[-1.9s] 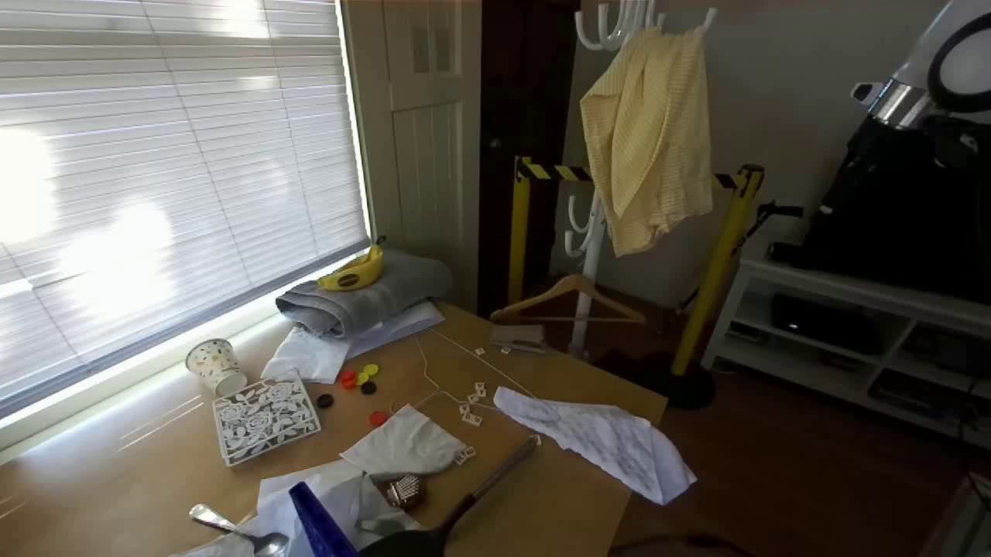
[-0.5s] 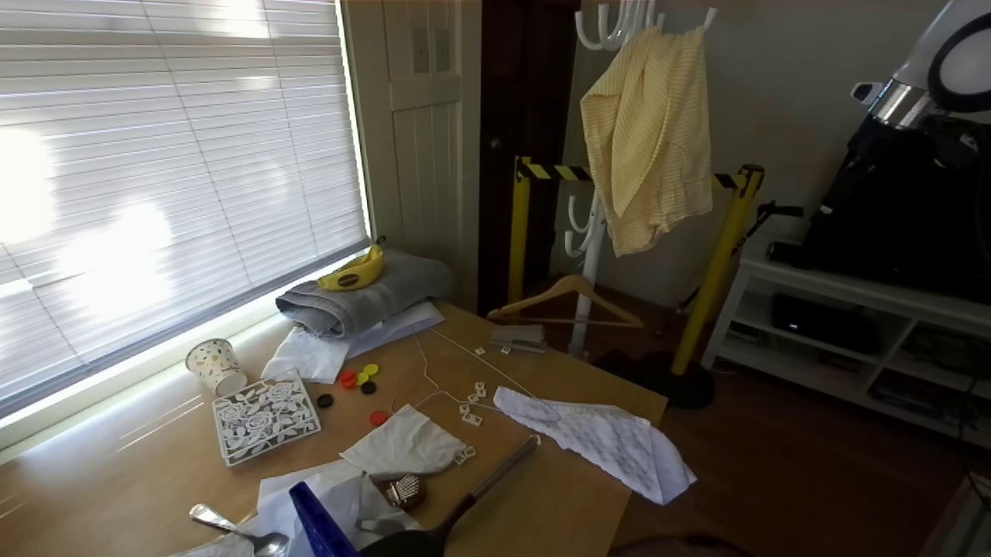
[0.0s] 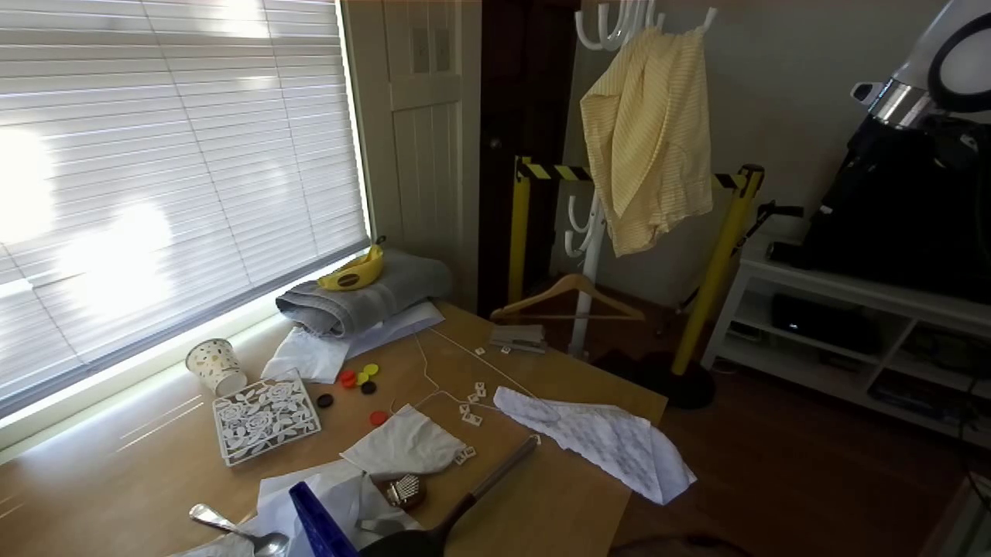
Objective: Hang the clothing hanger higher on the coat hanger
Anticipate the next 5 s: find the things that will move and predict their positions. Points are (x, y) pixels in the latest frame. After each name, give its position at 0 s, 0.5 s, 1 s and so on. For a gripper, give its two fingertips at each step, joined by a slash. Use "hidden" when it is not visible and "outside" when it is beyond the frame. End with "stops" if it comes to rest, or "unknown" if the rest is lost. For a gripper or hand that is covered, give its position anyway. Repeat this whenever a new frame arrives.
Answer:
gripper: (831, 208)/(815, 223) (831, 208)/(815, 223) (831, 208)/(815, 223) (831, 208)/(815, 223) (829, 208)/(815, 223) (785, 231)/(788, 254) (738, 259)/(752, 280) (736, 262)/(751, 282) (726, 267)/(741, 286) (695, 284)/(705, 297) (682, 291)/(679, 301)

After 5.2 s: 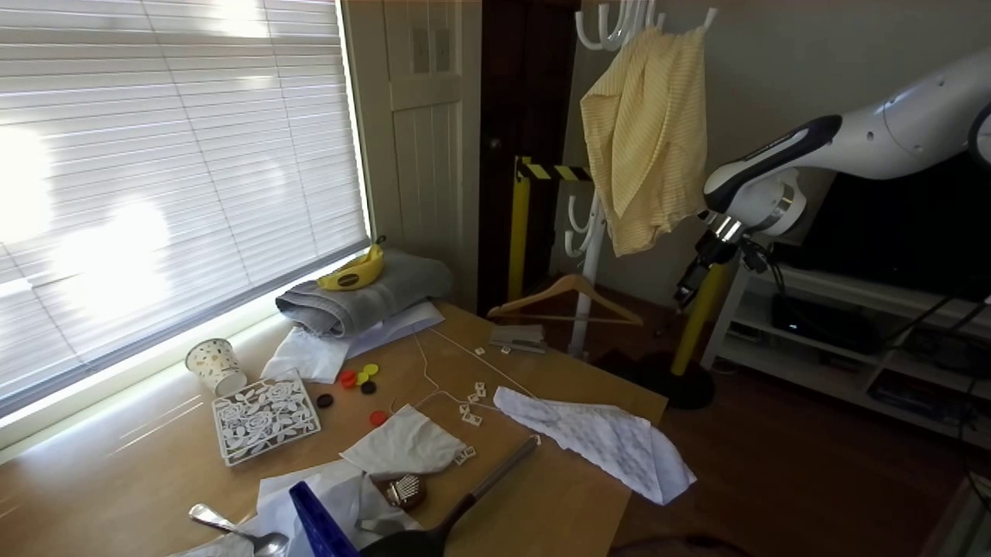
gripper: (681, 289)/(678, 299) (668, 277)/(672, 286) (664, 295)/(669, 300) (648, 298)/(645, 304) (643, 291)/(645, 302) (640, 292)/(651, 307) (635, 297)/(645, 312) (629, 307)/(638, 322) (631, 299)/(638, 314) (626, 300)/(633, 315) (619, 309)/(626, 324)

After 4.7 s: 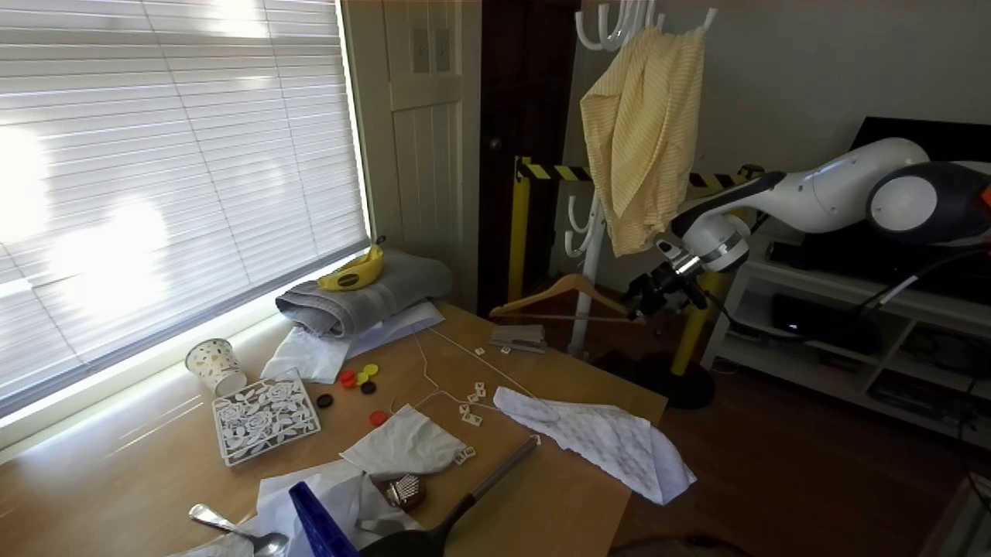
wooden clothes hanger: (570, 297) (570, 297) (570, 295) (575, 286) (588, 280) (605, 285) (622, 290) (643, 272) (664, 245) (674, 207) (678, 182)
gripper: (622, 304)/(629, 319) (617, 314)/(622, 325) (616, 317)/(617, 319) (618, 311)/(619, 313) (637, 298)/(638, 300) (661, 305)/(662, 307) (679, 307)/(680, 310) (708, 297)/(710, 299) (726, 275)/(728, 278) (736, 238)/(737, 241) (738, 211)/(739, 214)

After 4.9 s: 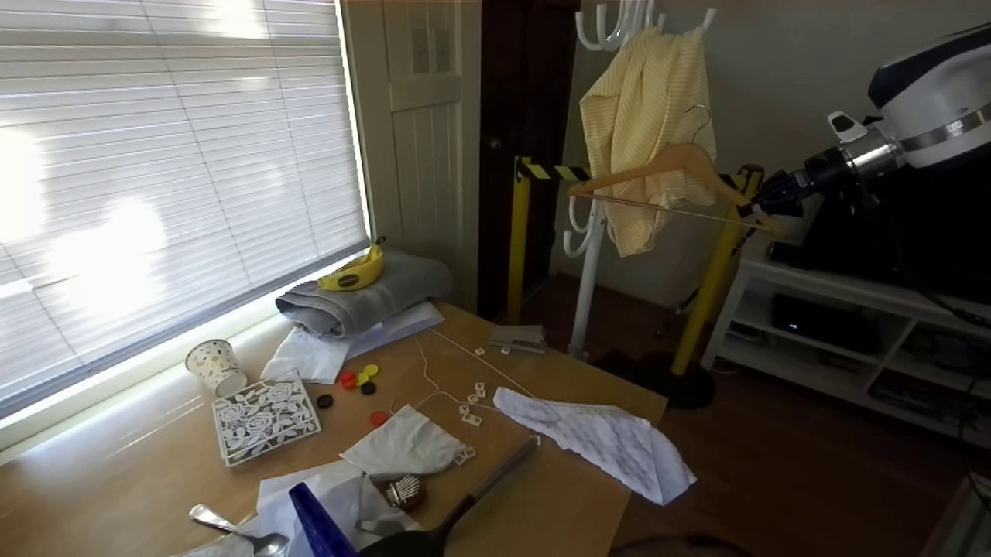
wooden clothes hanger: (678, 181) (680, 189) (675, 197) (652, 194) (638, 169) (631, 137) (622, 107) (609, 100) (593, 104) (595, 115) (598, 126)
gripper: (739, 212)/(740, 215) (738, 221)/(739, 224) (741, 223)/(741, 227) (712, 212)/(711, 217) (707, 201)/(706, 206) (683, 187)/(681, 190) (681, 143)/(679, 145) (660, 142)/(658, 143) (644, 140)/(642, 140) (638, 148)/(634, 148) (646, 143)/(638, 146)

